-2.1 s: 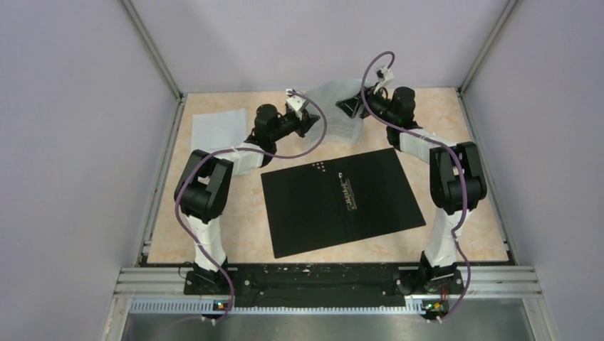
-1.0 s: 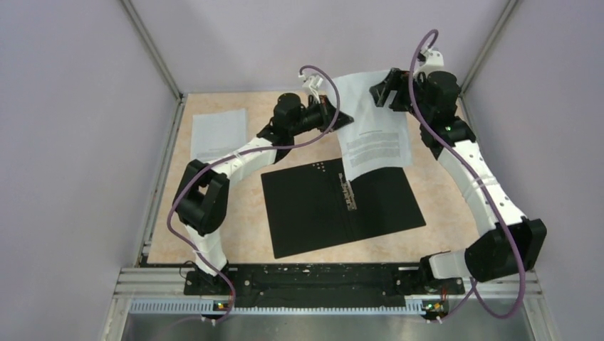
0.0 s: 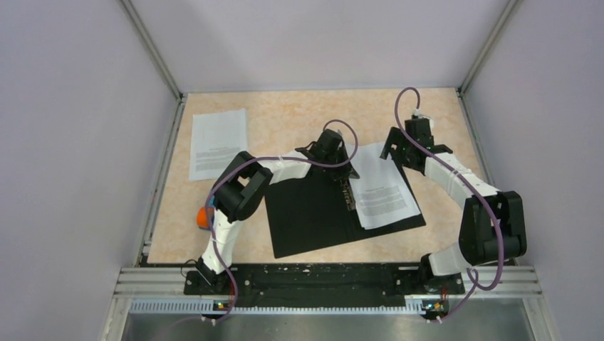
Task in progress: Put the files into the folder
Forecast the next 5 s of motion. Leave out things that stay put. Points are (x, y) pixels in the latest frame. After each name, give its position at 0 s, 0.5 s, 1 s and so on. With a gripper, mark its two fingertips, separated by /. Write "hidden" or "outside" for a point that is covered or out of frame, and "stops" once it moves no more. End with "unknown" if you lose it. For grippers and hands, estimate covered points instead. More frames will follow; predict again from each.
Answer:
white printed paper sheet: (218, 143) (218, 143) (218, 143) (218, 143) (218, 143) (218, 143) (219, 143) (234, 140) (260, 137) (276, 139) (275, 138)
robot's left gripper: (359, 177)/(359, 177) (360, 178)/(364, 176) (348, 174)/(368, 169) (333, 167)/(354, 163) (215, 139)/(233, 124) (186, 152)/(203, 136) (187, 152)/(203, 137) (202, 147)/(219, 133) (237, 142)/(255, 132) (244, 146)/(263, 136) (243, 137)/(261, 127)
robot's right gripper: (385, 155)/(408, 163) (382, 162)/(405, 170) (382, 162)/(403, 170) (377, 161)/(398, 169) (311, 133)/(331, 134) (291, 137)/(308, 137) (283, 138)/(300, 137) (268, 141)/(285, 139) (273, 140)/(291, 140) (288, 143)/(307, 144) (289, 132)/(307, 134)

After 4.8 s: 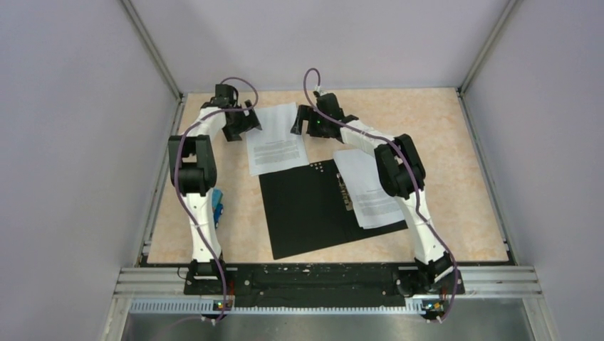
white printed paper stack: (376, 185) (376, 185) (376, 185) (376, 185) (376, 185) (376, 185) (377, 185) (379, 185) (370, 190) (357, 191) (350, 190)
white printed paper sheet: (276, 138) (275, 138) (278, 136) (282, 130) (298, 117) (338, 122) (379, 129) (401, 126) (400, 125) (381, 138) (361, 153)
open black folder: (341, 203) (341, 203) (341, 203) (341, 203) (341, 203) (341, 203) (341, 203) (341, 203) (328, 199) (312, 200) (305, 201)
robot's left gripper: (241, 139)/(260, 129) (248, 136)/(266, 126) (256, 136)/(273, 125) (263, 137)/(279, 125) (261, 126)/(276, 113) (291, 173)/(311, 164) (330, 186)/(351, 184) (339, 182)/(353, 182) (337, 182)/(342, 183) (310, 183)/(320, 185) (300, 181)/(319, 180)
robot's right gripper: (291, 133)/(310, 135) (279, 133)/(296, 135) (273, 136)/(288, 140) (279, 133)/(282, 134) (292, 121)/(293, 121) (351, 122)/(351, 122) (392, 129)/(392, 129) (401, 130)/(402, 131) (399, 130)/(400, 131) (383, 142)/(383, 143) (361, 157)/(361, 158)

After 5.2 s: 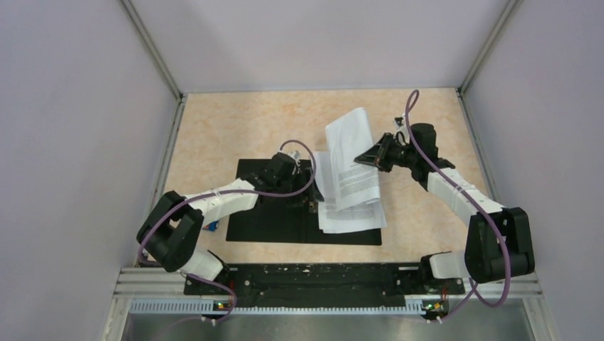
white printed paper stack: (350, 190) (349, 190) (349, 190) (349, 190) (349, 190) (350, 188) (352, 175) (354, 163) (330, 116) (364, 105) (365, 94)
white printed paper sheet: (353, 159) (351, 167) (350, 172) (346, 176) (343, 182) (344, 184) (349, 172) (355, 160) (328, 114) (363, 103) (365, 92)
robot's left gripper: (303, 203)/(323, 198) (318, 210)/(333, 201) (324, 208)/(337, 197) (326, 208)/(337, 196) (327, 208)/(338, 195) (329, 208)/(338, 198) (337, 204)/(337, 204) (339, 177)/(339, 177) (318, 144)/(318, 144) (308, 130)/(308, 130) (307, 122)/(307, 122)
robot's right gripper: (355, 159)/(355, 160) (353, 167)/(353, 167) (352, 170)/(352, 171) (349, 178)/(350, 178) (345, 180)/(345, 180) (349, 188)/(349, 188) (350, 191)/(351, 192) (351, 161)/(368, 168) (366, 121)/(377, 123) (367, 124)/(371, 108) (366, 123)/(372, 99)

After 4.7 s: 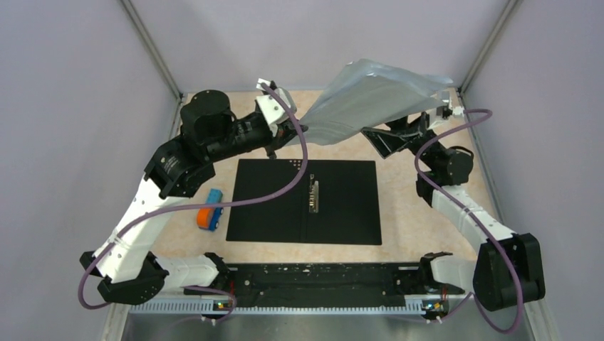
white printed paper stack: (368, 102) (362, 88) (366, 86) (364, 89) (356, 86) (352, 88) (347, 97) (338, 107) (335, 107) (338, 112) (341, 113)
white printed paper sheet: (367, 100) (362, 86) (366, 84) (364, 88) (356, 84) (352, 86) (347, 95) (338, 106) (335, 106) (338, 111) (341, 113)
robot's left gripper: (307, 126)/(307, 126) (303, 113)/(303, 113) (311, 118)/(311, 118) (307, 118)/(311, 125) (311, 90)/(320, 111) (317, 82)/(317, 82) (327, 101)/(327, 101) (326, 108)/(326, 108) (322, 109)/(324, 112) (322, 106)/(328, 115) (325, 103)/(332, 113)
robot's right gripper: (363, 127)/(369, 106) (369, 123)/(374, 98) (369, 110)/(371, 102) (372, 101)/(372, 101) (367, 102)/(367, 102) (360, 86)/(360, 86) (353, 100)/(353, 100) (343, 108)/(343, 108) (340, 110)/(345, 105) (345, 112)/(354, 106) (351, 114)/(361, 106)

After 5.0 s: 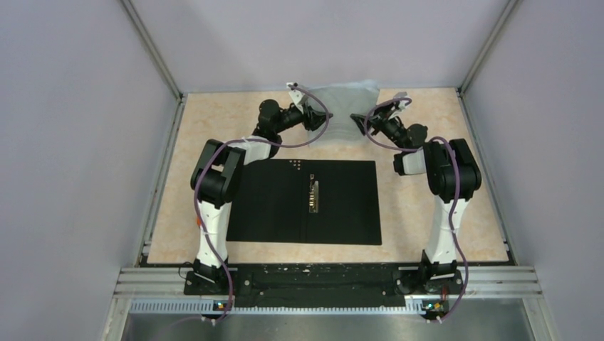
white printed paper stack: (342, 113) (342, 114) (343, 113) (343, 113) (341, 99) (340, 109) (341, 125) (348, 150) (351, 174) (351, 189) (346, 158)
white printed paper sheet: (342, 113) (342, 114) (343, 113) (343, 113) (341, 99) (340, 109) (341, 125) (348, 150) (350, 174) (350, 189) (346, 158)
robot's left gripper: (325, 103)/(332, 113) (326, 105)/(333, 114) (329, 109)/(332, 114) (333, 113)/(333, 113) (324, 103)/(324, 103) (322, 117)/(322, 117) (323, 116)/(323, 116) (335, 133)/(335, 133) (340, 173)/(343, 173) (335, 177)/(337, 177) (330, 143)/(330, 143)
robot's right gripper: (351, 114)/(361, 106) (349, 117)/(359, 110) (351, 116)/(359, 110) (351, 115)/(359, 109) (364, 106)/(373, 90) (356, 125)/(362, 110) (351, 125)/(352, 123) (356, 145)/(356, 145) (362, 179)/(362, 179) (357, 189)/(357, 189) (349, 151)/(349, 151)

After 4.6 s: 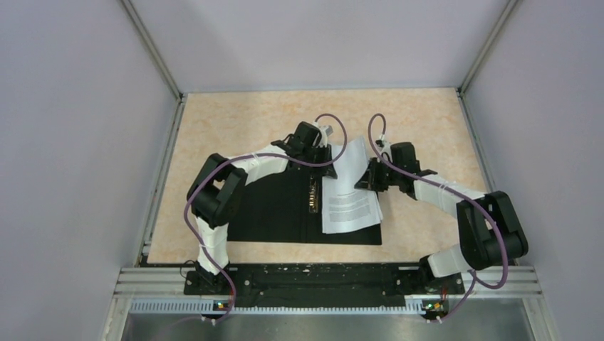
white printed paper stack: (350, 187) (345, 147) (340, 106) (338, 114) (339, 117) (338, 117) (337, 115) (337, 117) (338, 114) (339, 101) (343, 120)
white printed paper sheet: (349, 187) (344, 147) (340, 106) (338, 114) (339, 117) (338, 117) (337, 115) (337, 117) (338, 114) (339, 101) (343, 120)
robot's left gripper: (334, 176)/(336, 176) (325, 124)/(325, 124) (323, 107)/(323, 107) (323, 109)/(326, 114) (323, 112)/(328, 119) (323, 112)/(329, 119) (323, 112)/(328, 119) (325, 116)/(327, 119) (325, 112)/(325, 112) (323, 107)/(323, 107) (326, 124)/(326, 124)
robot's right gripper: (355, 185)/(355, 185) (345, 138)/(346, 137) (343, 112)/(349, 109) (346, 117)/(353, 112) (346, 121)/(352, 116) (340, 123)/(346, 118) (339, 120)/(344, 116) (339, 122)/(344, 118) (341, 116)/(346, 111) (352, 114)/(356, 105) (355, 129)/(357, 126)

